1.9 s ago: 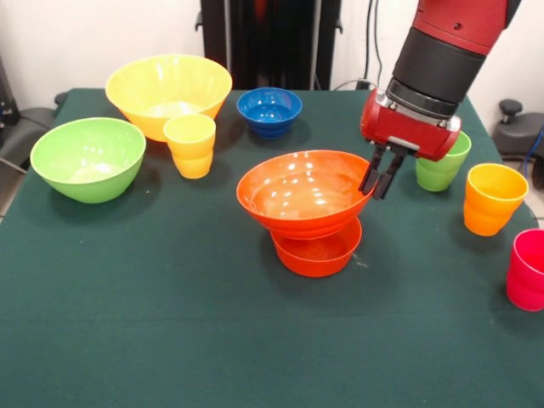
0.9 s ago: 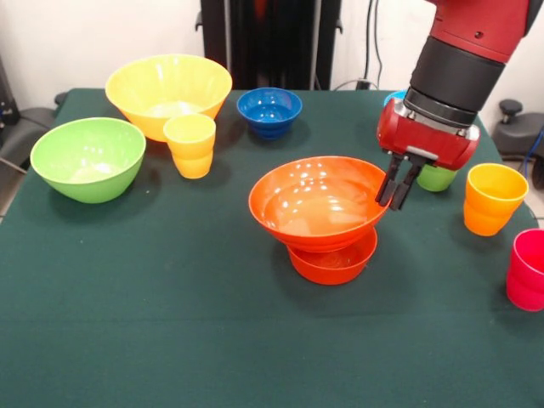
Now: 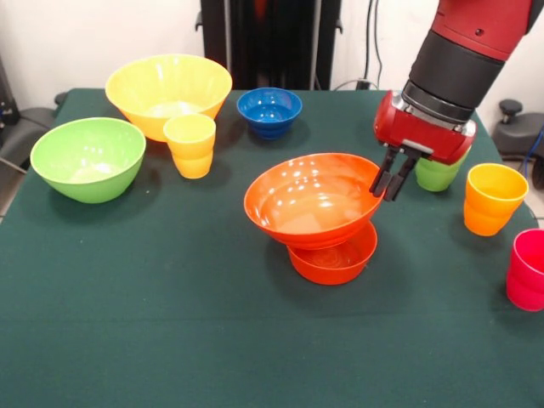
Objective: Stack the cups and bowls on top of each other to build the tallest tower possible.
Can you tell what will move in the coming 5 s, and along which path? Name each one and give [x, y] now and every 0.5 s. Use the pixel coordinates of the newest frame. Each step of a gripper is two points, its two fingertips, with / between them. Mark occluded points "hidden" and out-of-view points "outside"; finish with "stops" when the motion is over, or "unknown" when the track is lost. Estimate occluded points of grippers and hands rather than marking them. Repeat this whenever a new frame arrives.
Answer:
large orange bowl: [314, 200] [314, 198] [316, 194] [318, 194] [319, 195] [323, 195] [330, 200] [335, 211] [337, 216] stops
gripper: [385, 199]/[385, 199] [384, 197]/[384, 197] [384, 192]/[384, 192] [388, 193]/[388, 193] [388, 193]/[388, 193] [394, 194]/[394, 194] [402, 195]/[402, 195] [422, 202]/[389, 189] [423, 202]/[390, 189] [420, 180]/[388, 167] [409, 142]/[379, 131]

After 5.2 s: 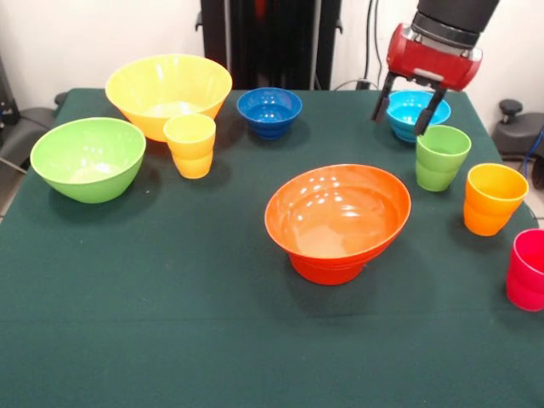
gripper: [414, 136]/[384, 126] [424, 121]/[394, 114] [426, 120]/[395, 113] [430, 129]/[398, 122] [442, 152]/[409, 145] [446, 173]/[412, 165] [439, 190]/[405, 182] [438, 198]/[403, 190] [429, 201]/[394, 193] [425, 205]/[392, 197] [423, 210]/[390, 202]

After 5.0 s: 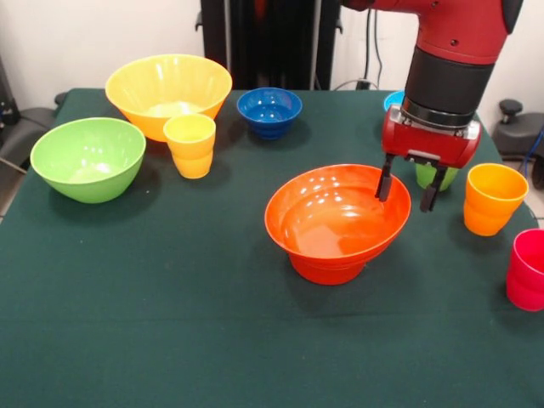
large orange bowl: [337, 216] [338, 216] [338, 218] [340, 218] [339, 217] [341, 216] [337, 218] [329, 218] [324, 215] [318, 208] [306, 190]
small orange bowl: [331, 248] [331, 248] [331, 247] [332, 247] [332, 247] [332, 246] [329, 247] [322, 247] [316, 245] [312, 240] [304, 227]
gripper: [423, 210]/[390, 202] [423, 218]/[391, 210] [405, 216]/[405, 215] [407, 216]/[407, 216] [406, 212]/[406, 212] [406, 210]/[406, 210] [403, 216]/[403, 216] [396, 218]/[396, 218] [389, 216]/[389, 216] [382, 209]/[382, 209] [367, 194]/[367, 194]

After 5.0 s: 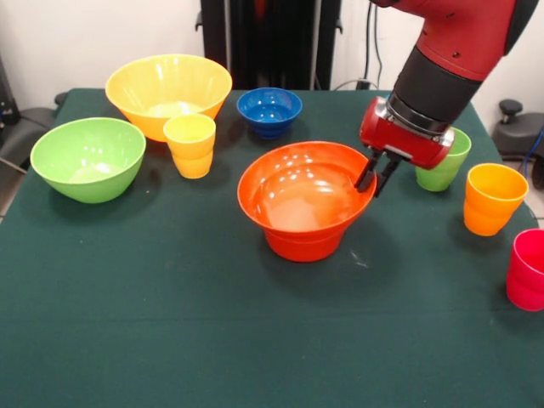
large orange bowl: [307, 191] [301, 179] [299, 172] [297, 173] [296, 175] [296, 177] [294, 178] [292, 179] [291, 182] [291, 190] [292, 199]
small orange bowl: [304, 227] [298, 226] [291, 231] [293, 236] stops
gripper: [368, 195]/[368, 195] [360, 186]/[360, 186] [357, 183]/[357, 183] [357, 187]/[357, 187] [356, 189]/[356, 189] [361, 187]/[361, 187] [358, 192]/[358, 192] [352, 194]/[352, 194] [350, 196]/[350, 196] [352, 205]/[352, 205] [350, 211]/[350, 211]

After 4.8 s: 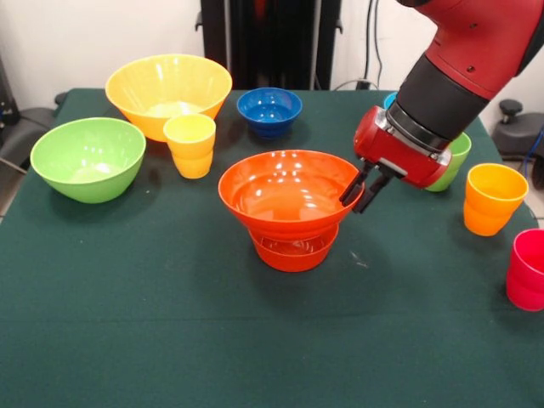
large orange bowl: [291, 195] [293, 203] [295, 206] stops
gripper: [352, 210]/[352, 210] [348, 211]/[348, 211] [362, 219]/[334, 203] [362, 219]/[333, 202] [362, 207]/[332, 191] [366, 189]/[334, 172] [379, 189]/[346, 174] [385, 193]/[352, 179] [390, 199]/[357, 187] [382, 197]/[349, 185] [381, 187]/[347, 176]

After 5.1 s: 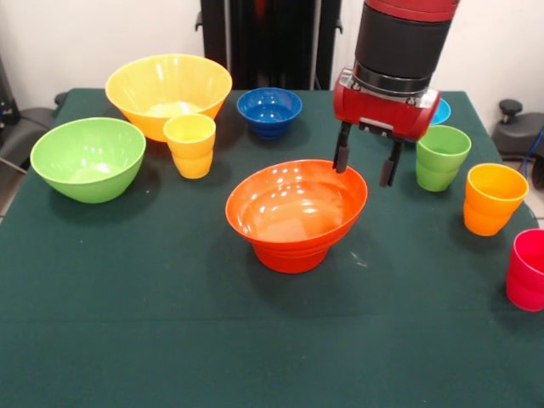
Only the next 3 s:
gripper: [382, 185]/[348, 175] [386, 181]/[353, 172] [386, 173]/[353, 165] [387, 157]/[354, 150] [384, 145]/[351, 139] [379, 143]/[346, 137] [377, 145]/[344, 140]

